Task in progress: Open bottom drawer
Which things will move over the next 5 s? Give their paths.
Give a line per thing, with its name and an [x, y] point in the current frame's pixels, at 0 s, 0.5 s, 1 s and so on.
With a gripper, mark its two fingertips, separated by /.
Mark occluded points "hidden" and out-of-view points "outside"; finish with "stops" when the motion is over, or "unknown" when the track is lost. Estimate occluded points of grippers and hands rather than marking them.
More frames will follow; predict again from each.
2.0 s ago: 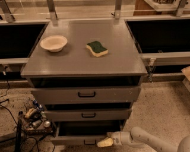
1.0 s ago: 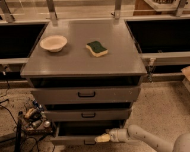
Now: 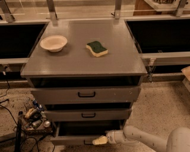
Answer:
white gripper with yellow fingers: [93, 142]/[95, 138] [95, 144]/[96, 138] [99, 147]/[98, 139] [99, 145]/[98, 138] [98, 143]/[98, 138] [98, 144]/[97, 138] [95, 146]/[96, 140] [93, 149]/[95, 142] [93, 147]/[95, 141] [92, 144]/[95, 139] [91, 139]/[94, 136]

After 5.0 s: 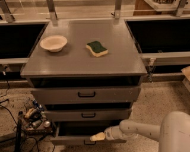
grey drawer with black handle: [89, 132] [89, 132] [89, 132] [89, 133] [89, 134] [89, 135] [89, 137] [89, 138] [89, 140] stops
white gripper with yellow fingers: [91, 139]/[94, 136] [91, 139]/[93, 137] [90, 141]/[92, 137] [90, 142]/[93, 139] [91, 145]/[93, 141] [91, 146]/[94, 141] [93, 148]/[95, 143] [97, 150]/[97, 144] [98, 151]/[98, 146] [99, 151]/[99, 147] [100, 151]/[99, 148]

